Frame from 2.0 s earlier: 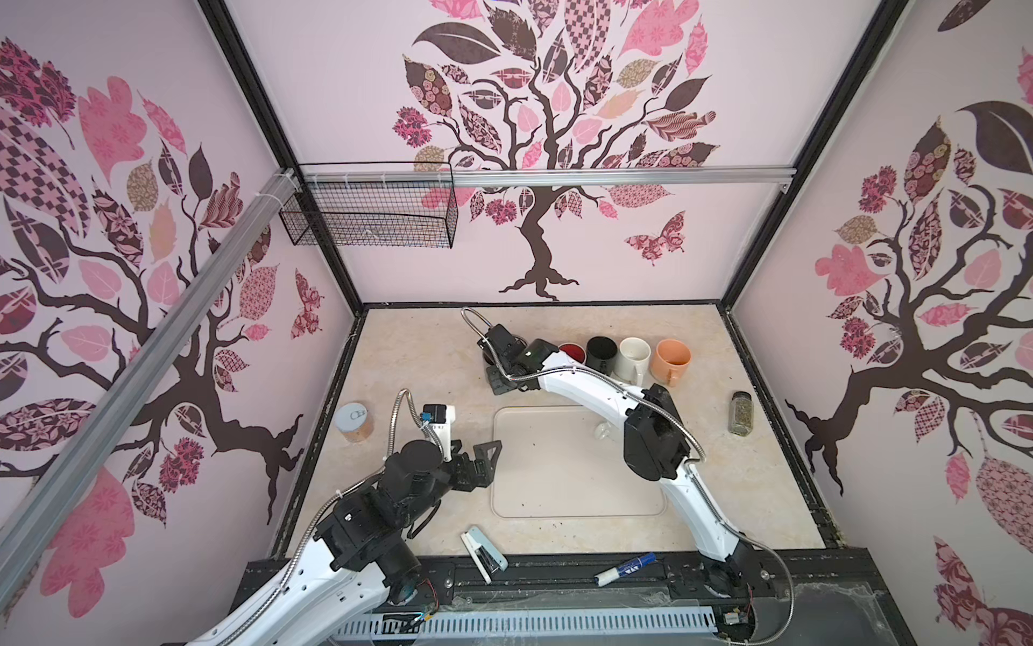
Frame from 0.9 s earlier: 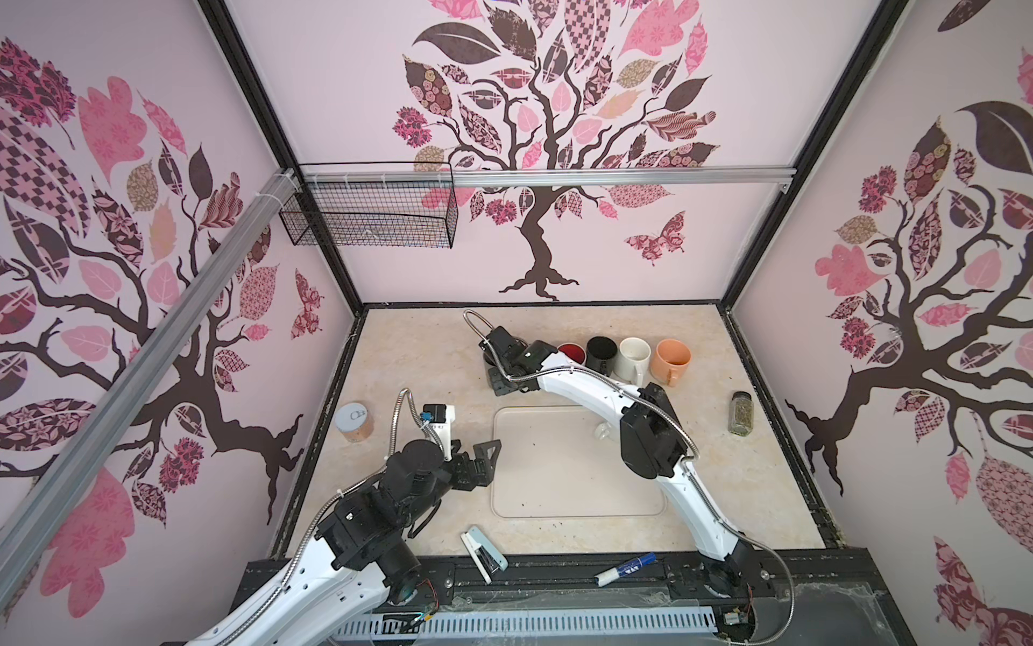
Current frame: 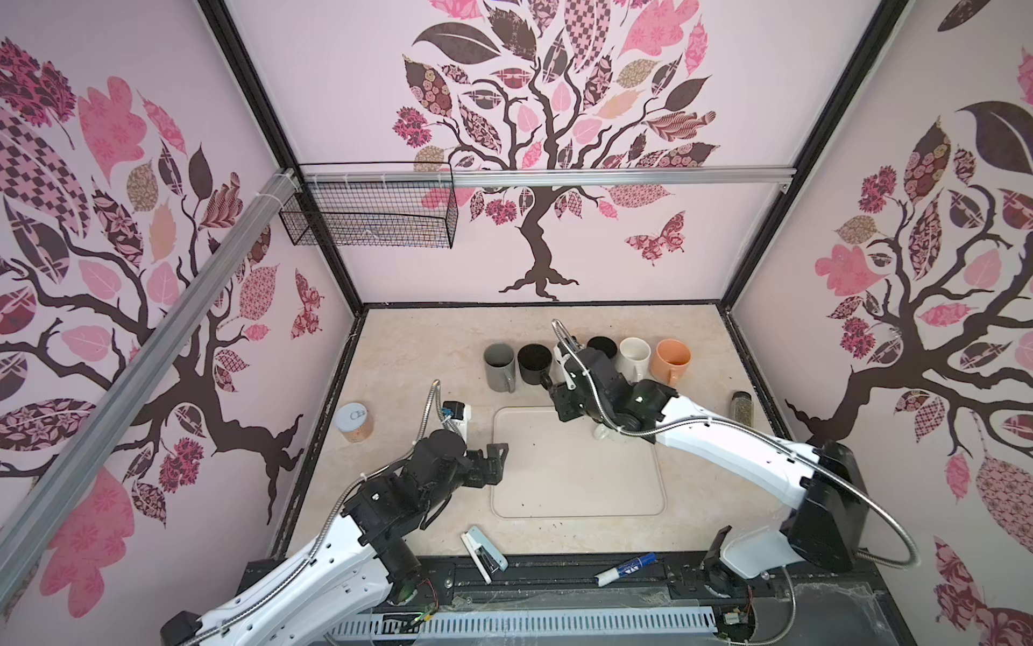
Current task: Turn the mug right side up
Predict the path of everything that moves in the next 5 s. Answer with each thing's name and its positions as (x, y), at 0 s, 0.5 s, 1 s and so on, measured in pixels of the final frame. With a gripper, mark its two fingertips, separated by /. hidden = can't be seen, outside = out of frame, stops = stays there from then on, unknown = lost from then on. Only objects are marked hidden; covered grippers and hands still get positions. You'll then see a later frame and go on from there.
cream speckled mug: (618, 420) (618, 420) (618, 420) (618, 420) (618, 420) (618, 420) (618, 420) (615, 417) (601, 404) (586, 391) (573, 375)
left gripper: (508, 446)/(500, 476) (550, 451)/(542, 480) (600, 423)/(587, 449) (604, 423)/(592, 445) (608, 423)/(597, 441) (610, 423)/(599, 439) (612, 425)/(603, 439) (609, 426)/(602, 436) (594, 418)/(589, 428) (579, 410)/(575, 420) (568, 398)/(566, 407)
right gripper: (554, 407)/(570, 402) (600, 402)/(607, 417) (613, 396)/(618, 417) (618, 397)/(623, 419) (623, 398)/(628, 421) (625, 399)/(630, 422) (626, 398)/(630, 422) (626, 403)/(630, 426) (624, 408)/(632, 435) (622, 414)/(635, 444) (616, 414)/(633, 446)

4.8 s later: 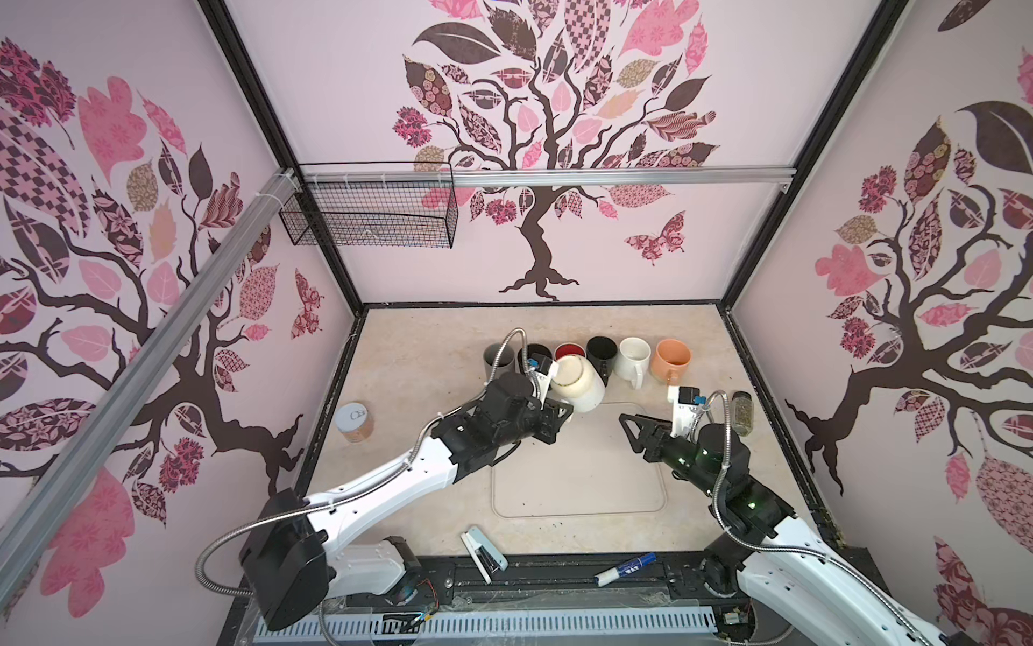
cream speckled mug: (578, 383) (567, 363) (563, 346) (570, 345) (574, 346) (575, 343) (568, 348) (568, 349) (567, 348) stops
left gripper: (570, 405)/(566, 415) (566, 387)/(564, 396) (567, 372)/(566, 380) (574, 371)/(572, 378) (577, 372)/(576, 378) (577, 369)/(575, 377) (571, 375)/(571, 384) (566, 373)/(566, 382) (566, 371)/(565, 380) stops
right gripper: (621, 417)/(636, 449) (607, 411)/(628, 442) (596, 401)/(621, 432) (589, 382)/(611, 412) (582, 373)/(603, 401) (575, 369)/(596, 394) (570, 375)/(589, 395) (572, 376)/(586, 394) (573, 375)/(584, 390) (573, 372)/(581, 382) (573, 370)/(578, 377)

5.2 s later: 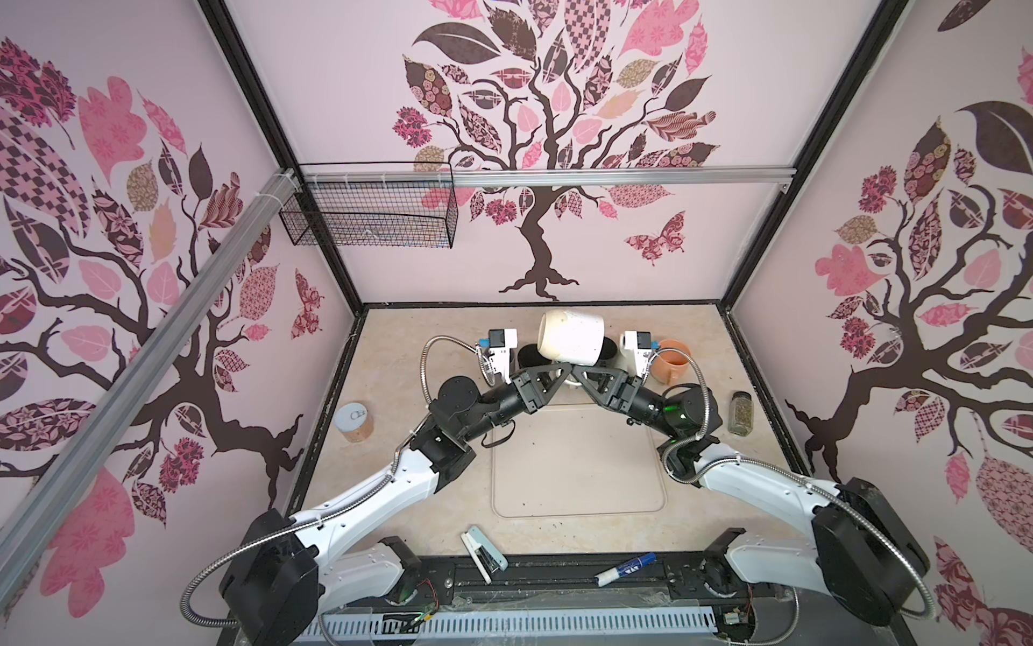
cream speckled mug: (571, 341) (553, 341) (492, 346) (455, 350) (455, 356) (462, 364) stops
left gripper: (570, 365)/(568, 373) (539, 378)/(541, 389) (489, 413)/(488, 438) (456, 433)/(454, 464) (454, 438)/(451, 471) (459, 440)/(455, 473) stops
right gripper: (573, 370)/(578, 376) (556, 366)/(559, 374) (498, 369)/(502, 378) (456, 370)/(462, 376) (455, 376)/(462, 379) (462, 384)/(470, 384) (466, 389)/(475, 387) (465, 389)/(477, 386) (463, 390)/(480, 386) (464, 392)/(485, 387) (472, 385)/(493, 380)

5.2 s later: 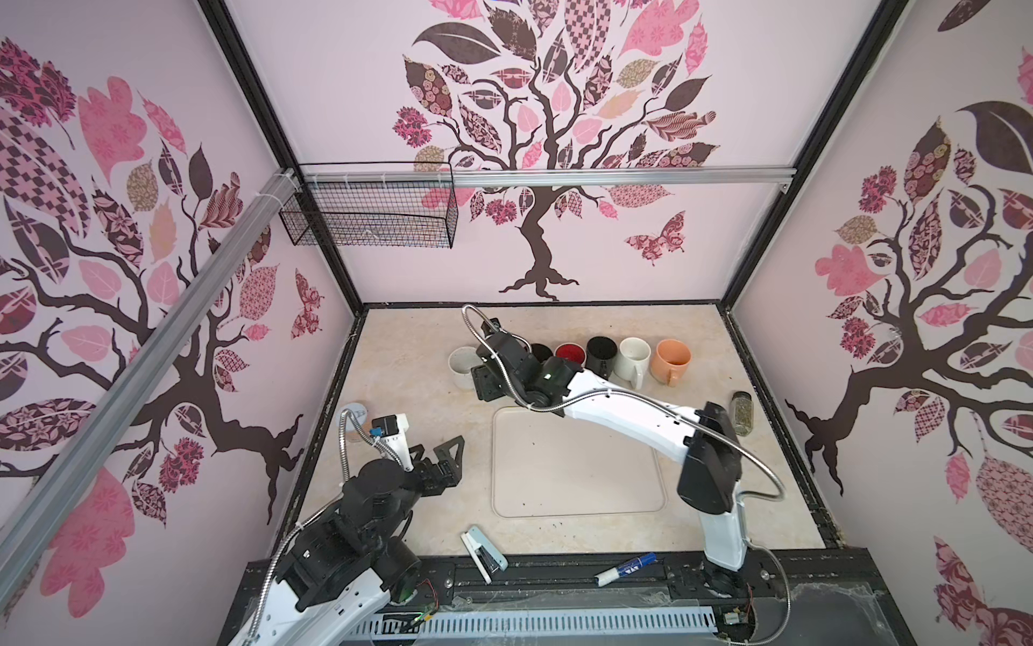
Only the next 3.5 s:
left gripper: (462, 438)/(460, 470) (453, 414)/(477, 430) (405, 391)/(457, 384) (368, 388)/(416, 375) (375, 385)/(424, 377) stops
right gripper: (476, 380)/(497, 375) (528, 406)/(550, 401) (552, 404)/(578, 402) (562, 405)/(593, 402) (603, 392)/(644, 389) (644, 380)/(694, 376) (660, 383)/(707, 383) (670, 384)/(715, 388)

